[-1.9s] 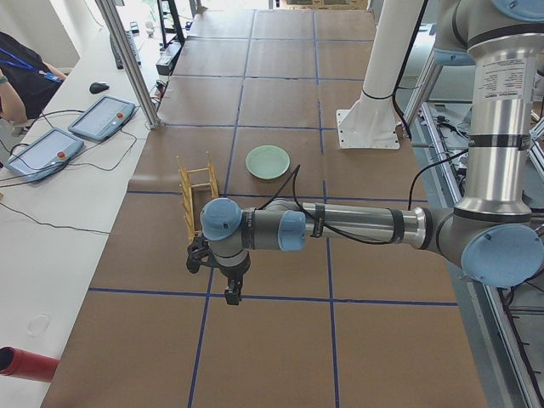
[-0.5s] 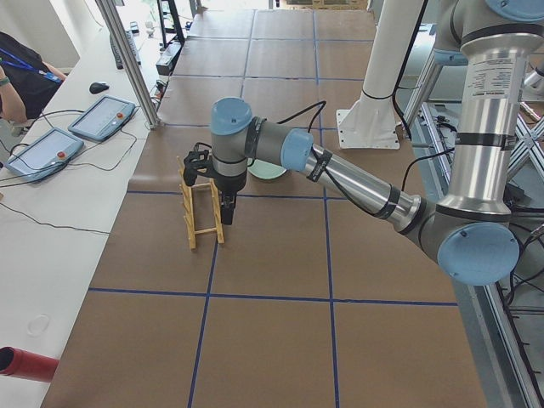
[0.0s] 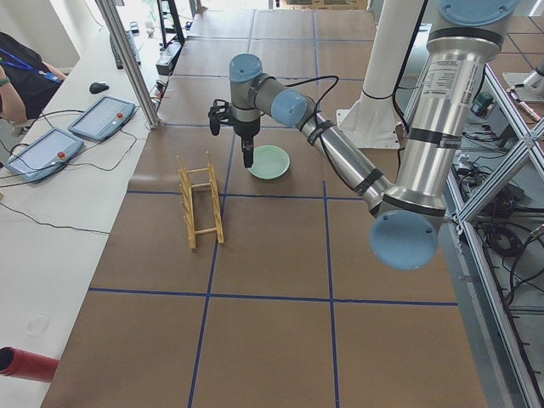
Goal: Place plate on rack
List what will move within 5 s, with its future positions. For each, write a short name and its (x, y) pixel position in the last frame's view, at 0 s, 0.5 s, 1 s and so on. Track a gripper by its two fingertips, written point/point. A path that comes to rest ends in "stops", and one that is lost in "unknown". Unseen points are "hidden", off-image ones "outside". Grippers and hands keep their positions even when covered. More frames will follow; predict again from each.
pale green plate: (268, 161) (268, 161) (268, 161) (268, 161) (268, 161) (268, 161) (268, 162) (268, 164) (268, 162) (268, 155) (267, 148)
robot's left gripper: (247, 169)/(247, 148) (263, 142)/(259, 125) (273, 146)/(270, 133) (270, 153)/(267, 141) (265, 161)/(262, 148) (263, 158)/(261, 146) (263, 156)/(261, 148) (262, 154)/(262, 150) (262, 151)/(262, 151) (263, 146)/(263, 146) (263, 135)/(262, 135)

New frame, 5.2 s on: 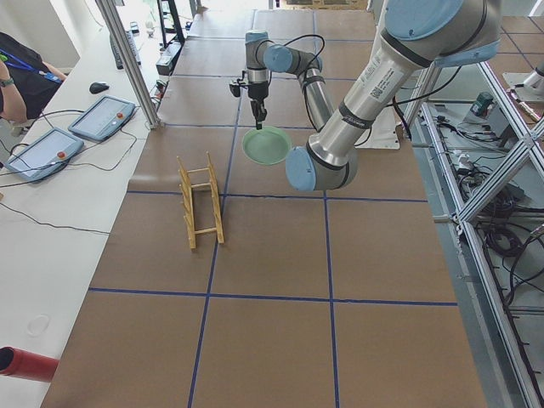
pale green plate: (267, 145) (237, 132) (215, 127) (207, 136) (208, 148) (217, 163) (206, 161) (203, 154) (199, 147) (196, 145) (189, 144)
robot's left gripper: (259, 130)/(258, 130) (231, 114)/(231, 114) (196, 100)/(196, 99) (190, 108)/(190, 107) (202, 122)/(202, 122) (212, 133)/(211, 132) (205, 132)/(205, 131) (201, 129)/(201, 128) (197, 122)/(197, 121) (194, 120)/(194, 120) (192, 123)/(192, 122)

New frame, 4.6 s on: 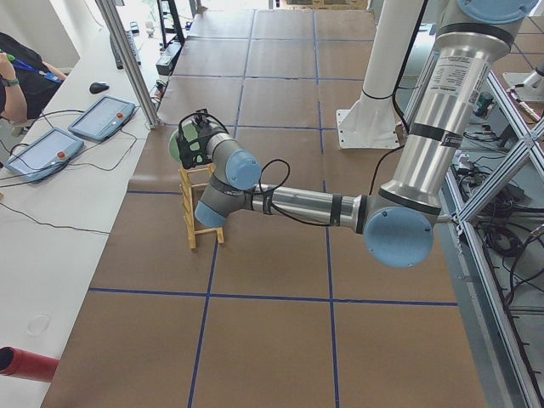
pale green plate: (195, 145) (187, 144) (179, 143) (179, 140) (181, 142) (184, 145) (187, 148) (189, 153) (190, 156) (191, 158) (192, 160)
robot's left gripper: (195, 121)/(195, 121) (189, 123)/(189, 122) (186, 122)/(186, 121) (186, 120)/(187, 119) (189, 119)/(189, 119) (190, 123)/(190, 123) (193, 127)/(193, 127) (194, 134)/(194, 133) (195, 137)/(195, 136) (195, 140)/(195, 139) (195, 146)/(195, 136)

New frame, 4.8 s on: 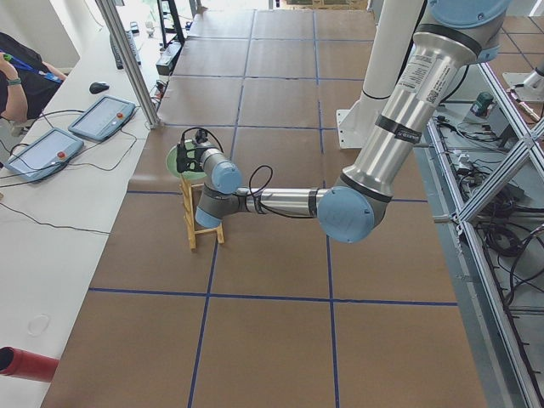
robot's left gripper: (195, 141)/(195, 140) (195, 151)/(196, 131) (194, 153)/(195, 128) (188, 148)/(190, 121) (190, 165)/(195, 137) (192, 209)/(200, 181) (197, 245)/(208, 218) (208, 268)/(220, 243) (227, 286)/(239, 260) (240, 298)/(248, 270) (239, 299)/(247, 269)

